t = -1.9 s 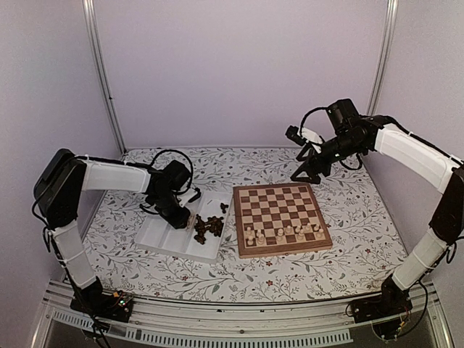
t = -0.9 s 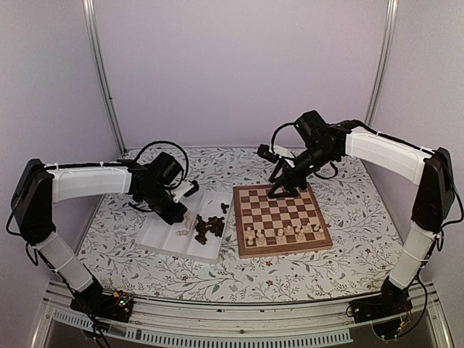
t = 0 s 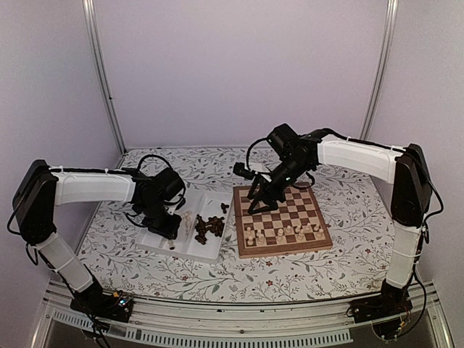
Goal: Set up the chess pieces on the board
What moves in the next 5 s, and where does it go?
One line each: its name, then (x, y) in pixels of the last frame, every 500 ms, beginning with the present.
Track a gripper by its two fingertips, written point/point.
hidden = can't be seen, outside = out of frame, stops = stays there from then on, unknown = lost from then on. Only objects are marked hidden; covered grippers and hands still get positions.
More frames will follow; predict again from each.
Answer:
small light chess piece: (171, 244) hidden hidden hidden hidden (207, 210) (211, 215) (212, 216) (241, 212) (278, 206) (271, 219)
robot's left gripper: (167, 234)/(176, 238) (170, 248)/(180, 249) (171, 249)/(179, 250) (172, 247)/(176, 248) (182, 223)/(186, 225) (203, 218)/(206, 221) (211, 218)/(214, 222) (210, 218)/(214, 223) (198, 196)/(209, 209) (199, 142)/(216, 155) (187, 154)/(204, 166)
robot's right gripper: (250, 213)/(250, 199) (251, 218)/(251, 204) (251, 219)/(251, 205) (251, 219)/(251, 205) (234, 192)/(235, 181) (219, 204)/(218, 202) (213, 210)/(213, 210) (213, 210)/(213, 210) (235, 201)/(236, 200) (280, 200)/(281, 199) (271, 216)/(271, 214)

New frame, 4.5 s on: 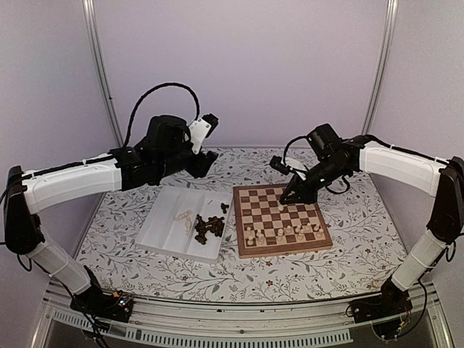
small light chess piece: (281, 206) (270, 220) (269, 230) (270, 236) (270, 239) stops
robot's left gripper: (199, 143)/(216, 156) (186, 153)/(204, 165) (185, 148)/(203, 161) (185, 148)/(203, 161) (186, 149)/(204, 161) (186, 156)/(204, 169) (182, 179)/(198, 190) (177, 192)/(192, 203) (177, 193)/(192, 204) (177, 196)/(192, 207) (176, 198)/(191, 209)
robot's right gripper: (281, 201)/(282, 200) (271, 217)/(271, 215) (268, 229)/(268, 226) (268, 234)/(268, 232) (268, 237)/(268, 235) (269, 239)/(269, 230) (271, 231)/(271, 220) (274, 250)/(270, 222) (273, 246)/(270, 218) (272, 243)/(270, 215) (272, 242)/(270, 214)

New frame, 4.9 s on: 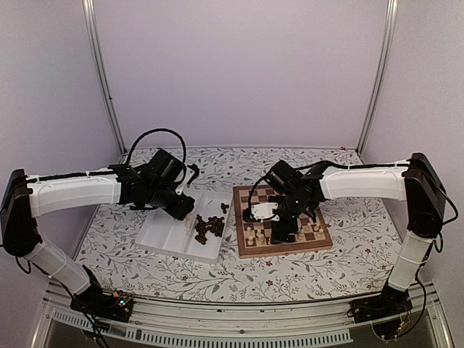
robot's left gripper: (176, 198)/(192, 208) (176, 199)/(191, 209) (176, 199)/(191, 210) (176, 201)/(191, 212) (176, 203)/(191, 213) (175, 203)/(190, 213) (170, 212)/(180, 216) (178, 225)/(187, 227) (182, 227)/(192, 229) (178, 232)/(184, 233) (184, 228)/(188, 229)
robot's right gripper: (272, 243)/(270, 214) (271, 242)/(269, 214) (270, 243)/(269, 214) (269, 246)/(267, 218) (269, 244)/(268, 217) (265, 241)/(264, 214) (269, 171)/(278, 146) (279, 168)/(288, 153) (277, 172)/(285, 158) (275, 180)/(282, 166) (274, 182)/(280, 168)

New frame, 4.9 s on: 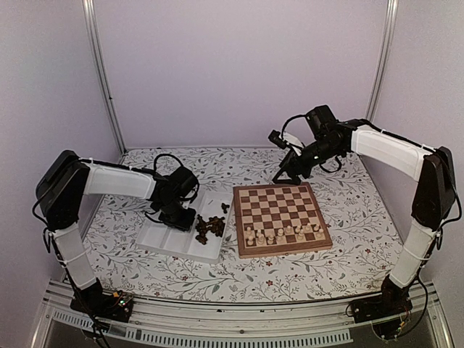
tall light chess piece: hidden (188, 203) (196, 192) (199, 193) (201, 195) (204, 195) (208, 187) (212, 180) (213, 175) stops
robot's left gripper: (184, 228)/(188, 229) (180, 222)/(183, 224) (191, 201)/(193, 204) (199, 204)/(201, 207) (199, 205)/(202, 207) (199, 204)/(201, 207) (198, 198)/(201, 201) (218, 170)/(221, 173) (208, 180)/(211, 182) stops
robot's right gripper: (274, 182)/(281, 168) (269, 167)/(274, 154) (231, 180)/(234, 174) (210, 187)/(210, 185) (206, 190)/(206, 189) (206, 191)/(206, 190) (220, 195)/(220, 194) (271, 200)/(272, 198) (274, 212)/(274, 210) (275, 219)/(276, 217) (277, 226)/(277, 224)

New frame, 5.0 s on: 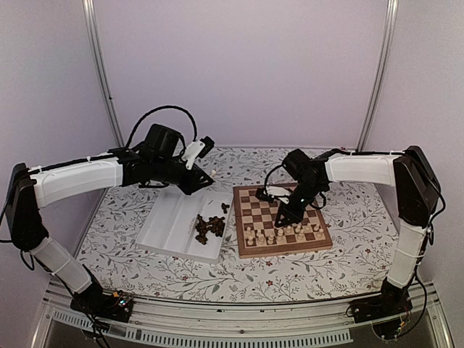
tall light chess piece: (212, 174) (212, 174) (212, 175) hidden hidden hidden hidden (258, 182) (264, 179) (268, 181) (279, 200)
robot's left gripper: (208, 179)/(211, 182) (208, 180)/(211, 182) (208, 181)/(211, 183) (216, 194)/(219, 196) (225, 210)/(226, 212) (228, 217)/(229, 218) (224, 212)/(227, 215) (235, 194)/(239, 202) (260, 177)/(266, 189) (267, 180)/(269, 184) (273, 184)/(275, 187)
robot's right gripper: (277, 225)/(277, 223) (277, 229)/(278, 226) (276, 230)/(279, 223) (264, 198)/(264, 184) (241, 209)/(238, 194) (234, 216)/(229, 202) (240, 218)/(238, 214) (269, 182)/(268, 179) (267, 188)/(266, 185) (269, 191)/(268, 188) (305, 184)/(304, 172)

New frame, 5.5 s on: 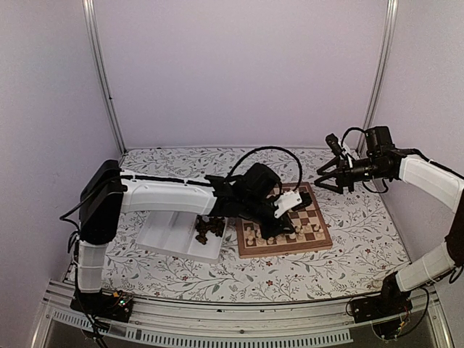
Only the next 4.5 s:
robot's left gripper: (292, 227)/(293, 231) (294, 233)/(295, 237) (292, 232)/(293, 236) (291, 229)/(293, 237) (293, 225)/(296, 234) (213, 176)/(220, 181) (179, 203)/(185, 204) (187, 214)/(192, 215) (186, 222)/(193, 223) (185, 226)/(193, 228)
robot's right gripper: (316, 183)/(318, 173) (316, 183)/(318, 173) (316, 184)/(318, 173) (316, 184)/(318, 173) (316, 182)/(319, 172) (317, 151)/(327, 134) (314, 174)/(321, 160) stops

